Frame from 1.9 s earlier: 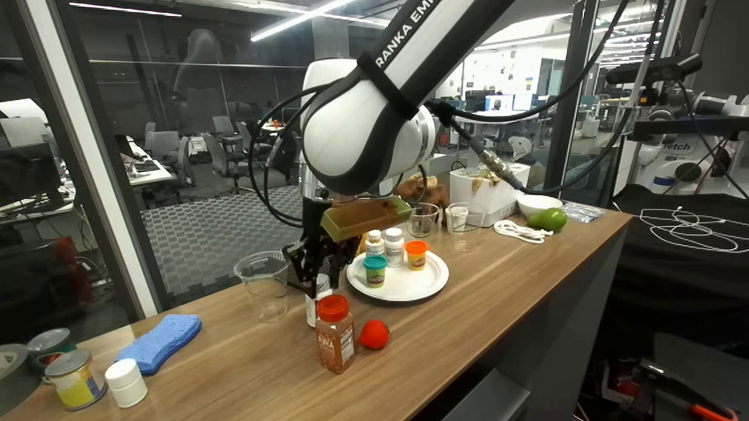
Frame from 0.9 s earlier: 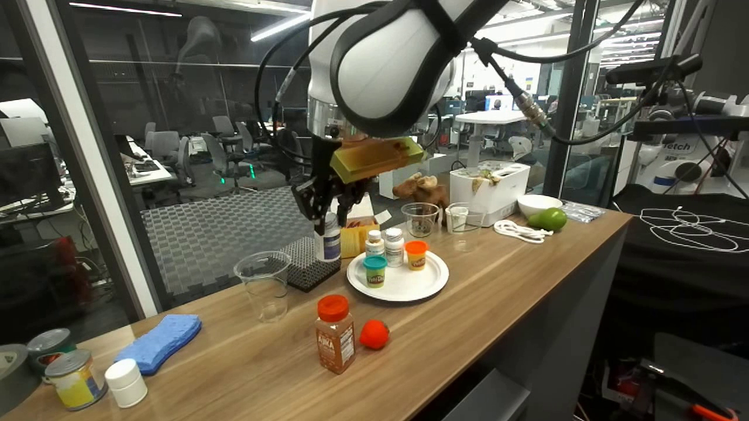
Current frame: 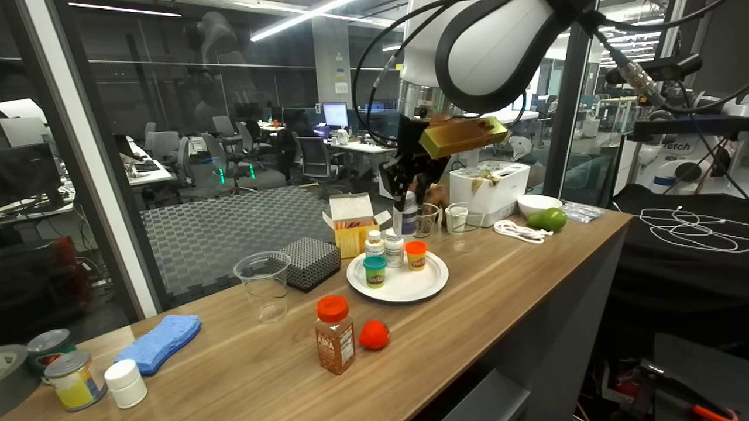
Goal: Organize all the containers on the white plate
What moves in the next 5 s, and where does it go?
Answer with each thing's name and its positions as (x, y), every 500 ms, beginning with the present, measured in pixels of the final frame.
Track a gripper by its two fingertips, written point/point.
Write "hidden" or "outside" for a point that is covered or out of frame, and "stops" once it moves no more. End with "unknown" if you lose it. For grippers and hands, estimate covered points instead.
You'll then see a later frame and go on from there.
white pill bottle with blue label: (405, 214) (421, 236) (415, 250) (406, 258) stops
gripper: (417, 204)/(400, 209) (433, 226)/(418, 231) (426, 240)/(410, 245) (416, 245)/(401, 249) (415, 242)/(391, 250) (409, 231)/(377, 244) (380, 259)/(342, 282) (363, 249)/(322, 271) (371, 286)/(326, 312) (366, 299)/(322, 324) (355, 306)/(333, 319)

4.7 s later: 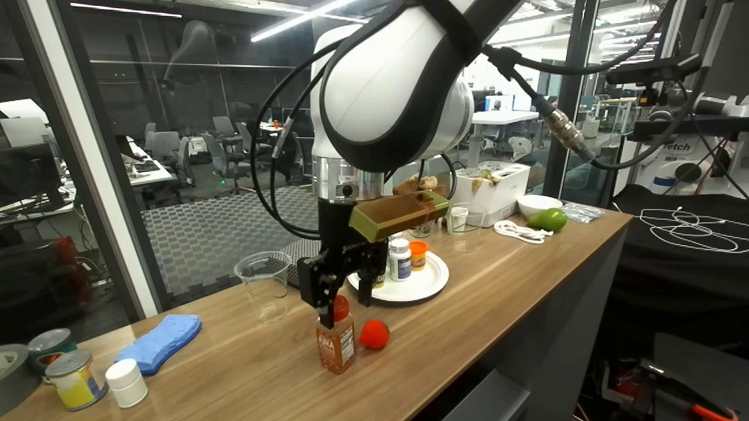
spice jar with red lid: (335, 334) (337, 327) (337, 311) (350, 250) (400, 241) (431, 247) (436, 257) (434, 248) (429, 255) (425, 258) (424, 258)
gripper: (364, 303)/(328, 324) (354, 305)/(332, 317) (351, 294)/(329, 306) (366, 228)/(346, 238) (418, 207)/(400, 214) (451, 240)/(434, 247) (449, 243)/(433, 248) (449, 235)/(434, 239) (444, 242)/(429, 246) (442, 246)/(427, 250) (445, 245)/(418, 256)

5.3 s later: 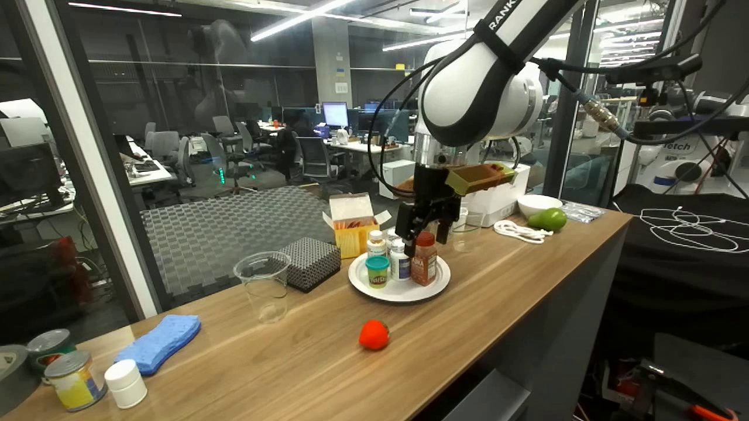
red toy tomato: (373, 334) (373, 334) (373, 334) (373, 334) (373, 334) (374, 335) (374, 336) (370, 317) (365, 296) (380, 266) (404, 253)
gripper: (440, 244)/(411, 256) (443, 292)/(406, 314) (441, 295)/(404, 316) (435, 298)/(403, 318) (428, 326)/(399, 354) (411, 329)/(385, 362) (391, 329)/(367, 362) (378, 331)/(364, 350) (368, 314)/(354, 333) (383, 252)/(369, 267) (414, 252)/(401, 265)

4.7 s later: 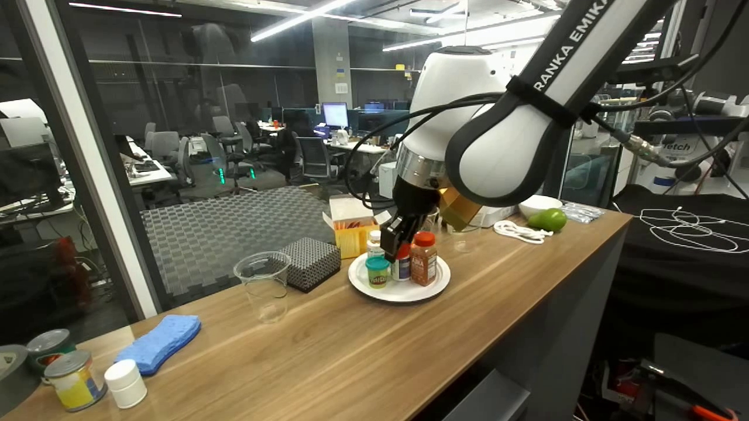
red toy tomato: (398, 248) (410, 257) (405, 265) (399, 274) (393, 282) stops
gripper: (403, 247)/(390, 260) (417, 256)/(404, 269) (414, 256)/(390, 279) (405, 256)/(378, 280) (406, 255)/(377, 279) (407, 256)/(377, 279) (386, 241)/(355, 263) (339, 243)/(303, 266) (303, 247)/(264, 269) (292, 252)/(252, 274) (286, 252)/(255, 268)

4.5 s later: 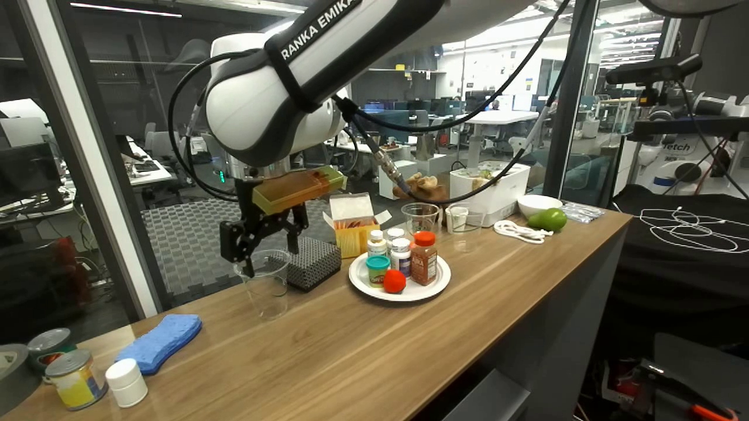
large clear plastic cup: (266, 283) (264, 283) (263, 282) (262, 282) (262, 282) (262, 282) (256, 282) (248, 281) (238, 282) (223, 284) (207, 287)
gripper: (293, 253)/(252, 275) (286, 252)/(256, 268) (287, 248)/(245, 270) (286, 240)/(244, 259) (291, 242)/(251, 261) (293, 259)/(261, 277) (273, 262)/(264, 267) (267, 264)/(262, 267) (254, 237)/(248, 240) (275, 226)/(269, 228) (295, 257)/(291, 258)

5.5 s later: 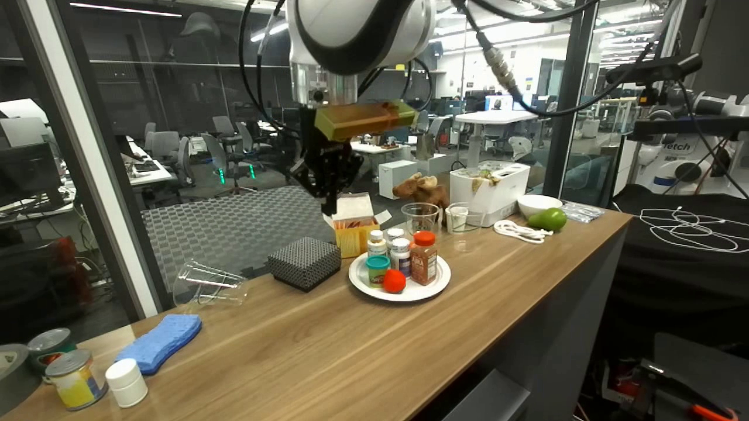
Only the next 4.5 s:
large clear plastic cup: (207, 285) (207, 285) (207, 285) (207, 285) (210, 282) (223, 274) (230, 269) stops
gripper: (331, 213)/(327, 215) (393, 177)/(387, 179) (422, 183)/(405, 190) (422, 183)/(405, 190) (432, 170)/(403, 181) (477, 131)/(434, 134) (513, 145)/(470, 145) (528, 174)/(485, 174) (527, 203)/(485, 203) (519, 206)/(480, 205)

